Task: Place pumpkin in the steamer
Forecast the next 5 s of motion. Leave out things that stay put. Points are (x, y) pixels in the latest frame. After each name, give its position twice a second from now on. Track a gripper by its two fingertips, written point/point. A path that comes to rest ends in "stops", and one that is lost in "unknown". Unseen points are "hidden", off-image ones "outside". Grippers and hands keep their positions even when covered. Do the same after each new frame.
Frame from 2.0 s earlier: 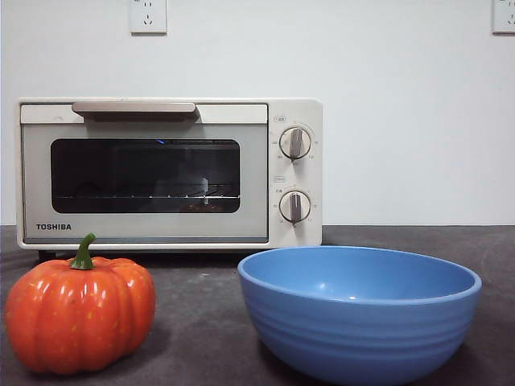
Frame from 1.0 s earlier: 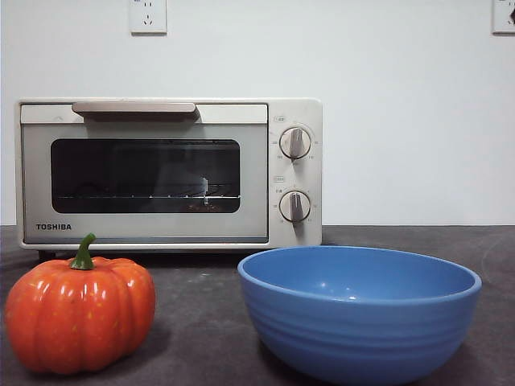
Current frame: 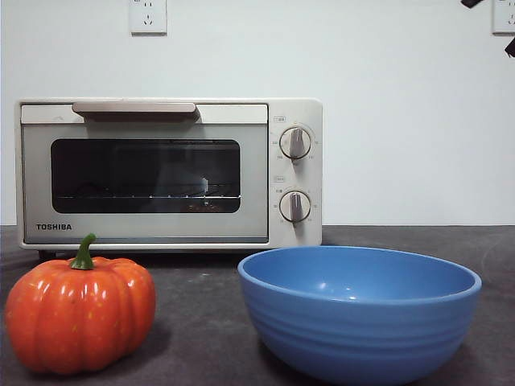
orange toy pumpkin: (80, 311) (80, 311) (80, 311) (80, 311) (80, 311) (81, 311) (85, 303) (98, 141) (295, 121) (355, 247) (354, 287)
right gripper: (466, 5)/(508, 53) (419, 0)/(472, 44) (263, 0)/(328, 42) (113, 15)/(189, 83) (12, 167)/(135, 188) (11, 286)/(135, 259) (16, 318)/(142, 273) (33, 130)/(159, 134) (247, 112)/(342, 114) (307, 247)/(396, 223) (303, 290)/(385, 261)

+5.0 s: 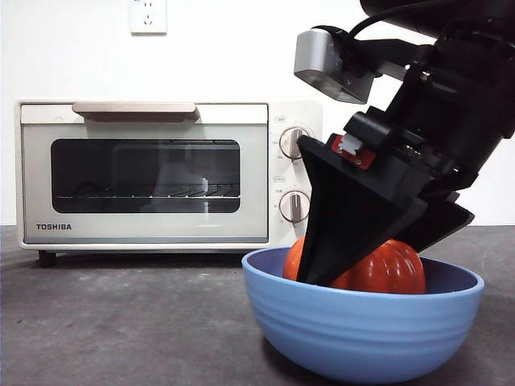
orange toy pumpkin: (354, 286) (353, 298) stops
glass oven door with brown handle: (144, 173) (144, 173) (144, 173) (144, 173) (144, 173) (144, 173) (144, 173) (144, 173) (137, 177) (126, 222) (122, 261)
left gripper: outside outside outside outside (41, 14)/(38, 18) (98, 52)/(94, 55) (126, 91)/(120, 93) (133, 100)/(127, 101) (131, 122)/(124, 123) (87, 170)/(79, 171) (72, 175)/(64, 176)
right gripper: (304, 292)/(386, 262) (288, 237)/(360, 234) (313, 67)/(380, 115) (374, 33)/(431, 106) (374, 33)/(431, 106) (374, 33)/(431, 106) (374, 33)/(431, 106) (374, 33)/(431, 106) (374, 33)/(431, 106) (374, 33)/(431, 106) (380, 45)/(439, 116)

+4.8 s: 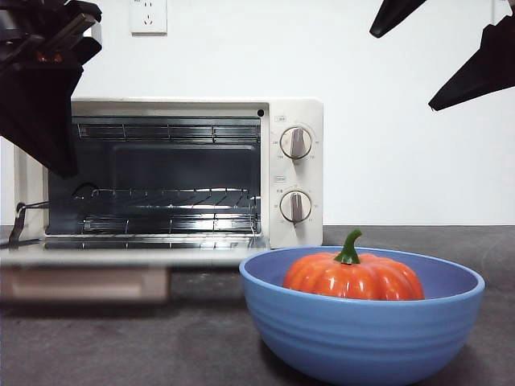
orange toy pumpkin: (352, 298) (352, 298) (352, 298) (351, 298) (348, 298) (323, 264) (226, 181) (167, 154) (160, 162) (170, 165) (170, 170)
blue ribbed bowl: (361, 313) (361, 313) (361, 313) (361, 313) (361, 313) (336, 280) (232, 194) (167, 162) (158, 168) (170, 171) (173, 177)
right gripper: (374, 33)/(431, 106) (387, 60)/(448, 128) (397, 104)/(459, 161) (395, 216)/(450, 238) (406, 299)/(448, 297) (393, 264)/(418, 261) (301, 186)/(314, 186) (234, 164)/(241, 166) (214, 173)/(219, 175) (221, 174)/(227, 175) (213, 174)/(230, 179)

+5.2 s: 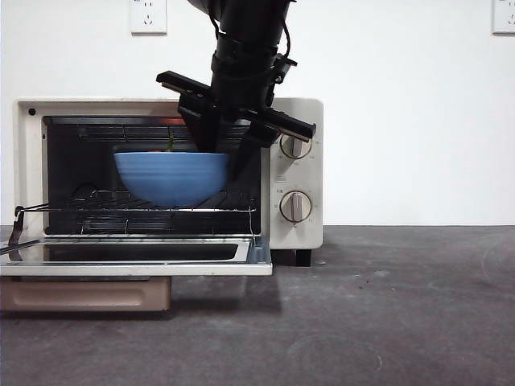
right gripper: (207, 172)/(231, 180) (220, 106)/(247, 118) outside outside outside outside outside outside outside outside outside

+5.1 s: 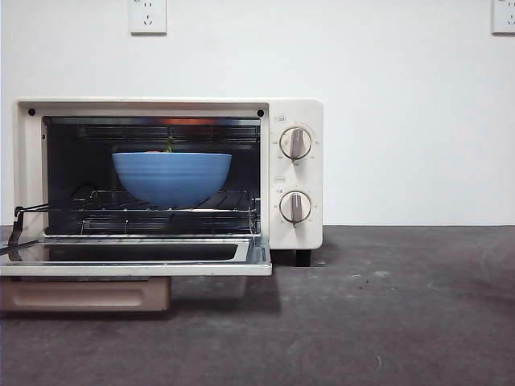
blue ribbed bowl: (172, 178) (172, 178) (172, 178) (172, 178) (180, 175) (190, 172) stops
glass oven door with brown handle: (122, 266) (122, 266) (122, 266) (122, 266) (133, 258) (149, 204) (154, 173) stops
left gripper: outside outside outside outside outside (49, 169)/(47, 175) (47, 155)/(45, 160) (43, 113)/(42, 119) (35, 59)/(33, 66) (14, 43)/(10, 50) outside

